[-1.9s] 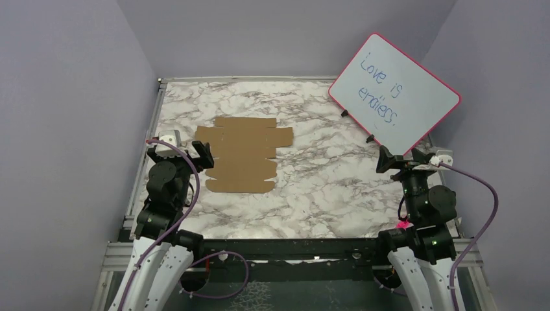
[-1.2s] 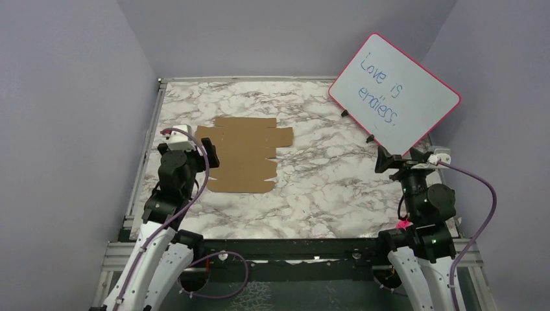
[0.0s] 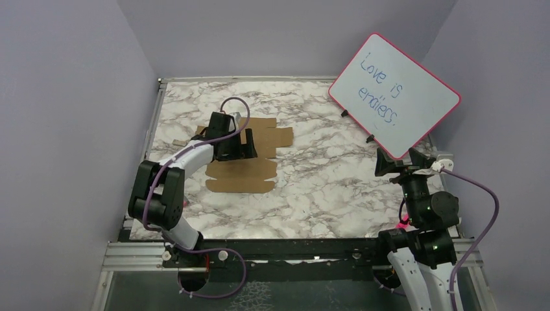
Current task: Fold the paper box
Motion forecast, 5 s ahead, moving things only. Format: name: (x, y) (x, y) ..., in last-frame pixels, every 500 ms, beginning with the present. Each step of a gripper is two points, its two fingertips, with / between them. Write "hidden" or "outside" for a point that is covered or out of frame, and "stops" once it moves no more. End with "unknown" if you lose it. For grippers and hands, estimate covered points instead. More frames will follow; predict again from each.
brown cardboard box blank: (243, 154) (243, 155) (250, 164) (250, 164) (250, 164) (250, 164) (253, 165) (266, 172) (280, 181) stops
robot's left gripper: (236, 157)/(257, 155) (248, 166)/(268, 165) (263, 183)/(282, 185) (259, 164)/(279, 167) (226, 150)/(249, 153) (221, 152)/(245, 156) (222, 152)/(245, 156) (224, 154)/(246, 157) (234, 146)/(255, 147) (239, 144)/(258, 141) (242, 145)/(260, 141)
robot's right gripper: (380, 147)/(409, 147) (380, 147)/(409, 147) (378, 147)/(407, 146) (359, 146)/(384, 142) (325, 146)/(338, 147) (300, 151)/(307, 155) (295, 150)/(296, 150) (312, 154)/(312, 154) (325, 163)/(327, 164) (319, 149)/(329, 150) (294, 154)/(304, 155)

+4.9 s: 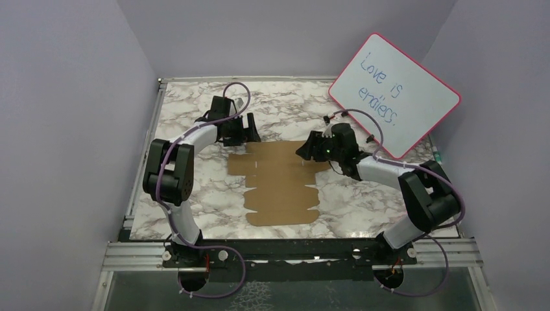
robot's left gripper: (241, 143)/(259, 139) (247, 147)/(263, 143) (255, 146)/(269, 143) (267, 149)/(281, 148) (246, 159)/(265, 157) (242, 177)/(260, 172) (248, 180)/(264, 174) (259, 180)/(272, 175) (261, 178)/(276, 175) (227, 159)/(245, 154) (226, 170)/(239, 166)
robot's right gripper: (297, 151)/(307, 151) (289, 159)/(298, 160) (288, 159)/(297, 161) (287, 159)/(296, 161) (289, 160)/(298, 161) (289, 173)/(299, 174) (288, 175)/(297, 175) (287, 174)/(296, 175) (286, 174)/(296, 175) (286, 167)/(297, 166) (286, 173)/(297, 173)

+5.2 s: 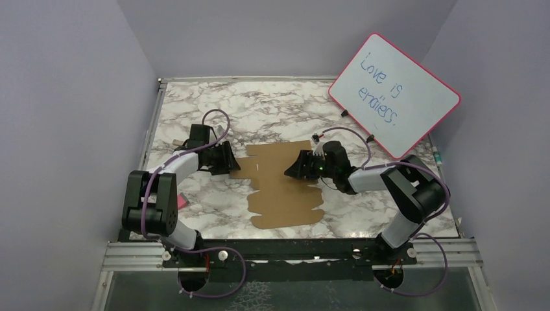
robot's left gripper: (231, 170)/(240, 167) (240, 168)/(243, 167) (252, 161)/(261, 161) (261, 162)/(272, 162) (263, 164)/(275, 165) (267, 153)/(281, 154) (270, 163)/(284, 162) stops
robot's right gripper: (285, 173)/(296, 172) (284, 172)/(295, 172) (284, 172)/(294, 172) (284, 172)/(294, 172) (285, 172)/(296, 172) (297, 150)/(313, 149) (300, 142)/(315, 143) (299, 143)/(311, 144) (295, 139)/(305, 140) (298, 140)/(312, 142) (302, 142)/(316, 145)

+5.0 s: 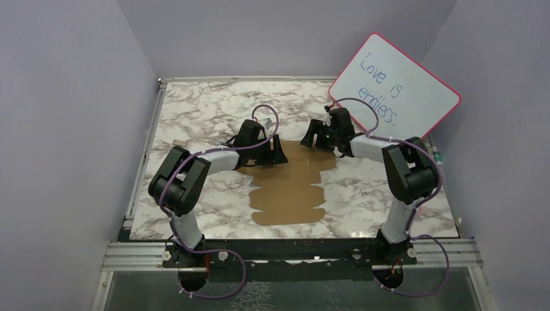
robot's left gripper: (274, 162)/(287, 161) (274, 162)/(287, 160) (275, 162)/(288, 160) (275, 162)/(288, 160) (275, 162)/(288, 160) (275, 162)/(288, 160) (275, 162)/(288, 161) (275, 162)/(288, 161) (276, 162)/(288, 160) (273, 164)/(287, 162) (245, 145)/(262, 142)
robot's right gripper: (302, 143)/(316, 145) (298, 143)/(310, 145) (287, 146)/(298, 147) (315, 129)/(329, 130) (330, 150)/(340, 153) (332, 156)/(335, 157) (328, 153)/(328, 153) (315, 150)/(315, 150) (301, 154)/(302, 153) (305, 151)/(312, 149) (304, 141)/(318, 136)

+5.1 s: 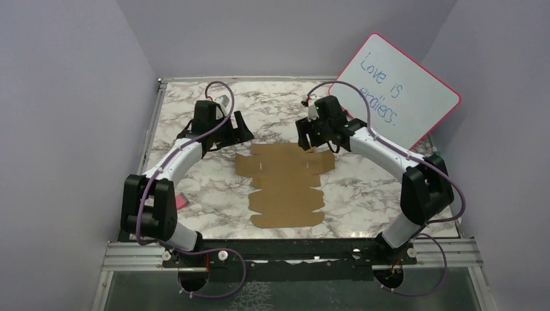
robot's left gripper: (237, 141)/(254, 137) (243, 144)/(254, 141) (251, 148)/(256, 146) (255, 147)/(255, 147) (257, 139)/(257, 139) (251, 144)/(256, 143) (253, 146)/(257, 145) (257, 145)/(258, 145) (258, 138)/(258, 138) (252, 142)/(258, 141) (257, 144)/(261, 143)
robot's right gripper: (299, 144)/(313, 138) (293, 145)/(309, 136) (294, 143)/(309, 134) (288, 141)/(301, 132) (285, 141)/(293, 131) (287, 146)/(295, 136) stops

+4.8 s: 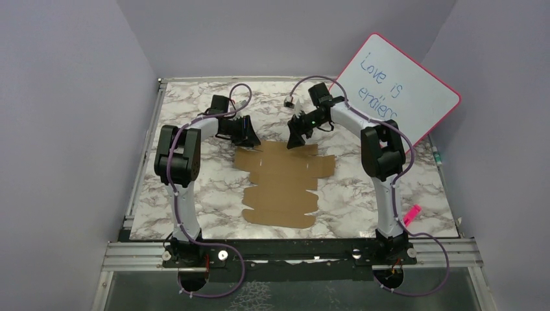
robot's left gripper: (255, 144)/(260, 143) (260, 143)/(260, 143) (260, 140)/(260, 140) (260, 138)/(260, 138) (253, 130)/(260, 129) (242, 152)/(251, 151) (255, 190)/(261, 189) (259, 194)/(264, 193) (263, 188)/(267, 187) (264, 184)/(271, 183) (241, 155)/(254, 152)
robot's right gripper: (288, 147)/(292, 138) (286, 148)/(290, 140) (284, 146)/(287, 139) (285, 148)/(285, 147) (290, 144)/(290, 144) (287, 140)/(287, 140) (285, 144)/(285, 144) (287, 148)/(287, 148) (286, 154)/(286, 154) (289, 154)/(289, 154) (292, 151)/(292, 151)

